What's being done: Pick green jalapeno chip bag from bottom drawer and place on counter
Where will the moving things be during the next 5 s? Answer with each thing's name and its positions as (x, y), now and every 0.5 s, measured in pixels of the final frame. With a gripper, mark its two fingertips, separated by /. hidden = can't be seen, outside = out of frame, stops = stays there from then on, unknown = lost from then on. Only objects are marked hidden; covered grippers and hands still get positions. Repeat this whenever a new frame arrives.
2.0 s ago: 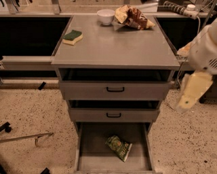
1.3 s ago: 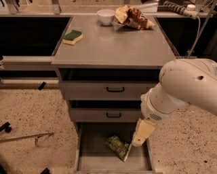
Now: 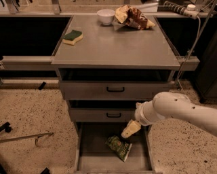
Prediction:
robot gripper: (123, 136)/(137, 104) (122, 138)/(136, 108) (121, 141)/(135, 112) (122, 143)/(135, 118) (124, 148)/(138, 125) (125, 153)/(139, 131) (123, 158)/(136, 135) (119, 158)/(132, 136) (116, 157)/(129, 137) (115, 156)/(129, 137) (115, 155)/(129, 137)

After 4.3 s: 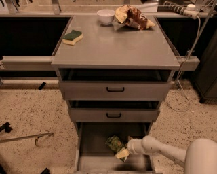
green jalapeno chip bag: (119, 147) (119, 147) (119, 147) (119, 147) (118, 148) (116, 149) (113, 150) (117, 142) (118, 140) (119, 139) (124, 136)
robot gripper: (116, 156)/(129, 137) (115, 155)/(129, 137) (115, 155)/(129, 137) (113, 159)/(126, 140) (111, 160)/(124, 142) (113, 155)/(119, 146) (114, 154)/(119, 147) (119, 147)/(123, 140) (120, 145)/(124, 138) (121, 145)/(126, 137) (126, 143)/(132, 134)

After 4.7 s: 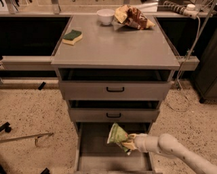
green jalapeno chip bag: (120, 138) (125, 134) (127, 133) (126, 128) (124, 110) (120, 91) (118, 83) (118, 71) (119, 41) (116, 12) (99, 2)
robot gripper: (122, 144)/(127, 136) (128, 142)/(134, 133) (130, 142)/(136, 132) (130, 137)/(136, 127) (128, 120)/(135, 108) (125, 102)/(132, 89) (124, 94)/(132, 81) (124, 83)/(133, 69) (125, 54)/(135, 38) (120, 24)/(132, 8) (104, 8)/(116, 0)

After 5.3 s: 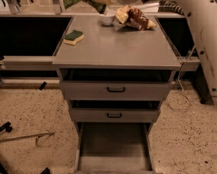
green jalapeno chip bag: (86, 0) (89, 1) (95, 3) (107, 11) (108, 22) (103, 33) (96, 40) (97, 44) (99, 47) (99, 47) (100, 46)
robot gripper: (92, 0)/(103, 0) (94, 2)/(105, 0) (101, 7)/(111, 0) (111, 16)/(119, 4) (112, 27)/(119, 13) (108, 39)/(114, 26) (101, 45)/(106, 33) (102, 49)/(105, 36) (103, 51)/(106, 39) (103, 51)/(106, 39) (104, 56)/(107, 35)

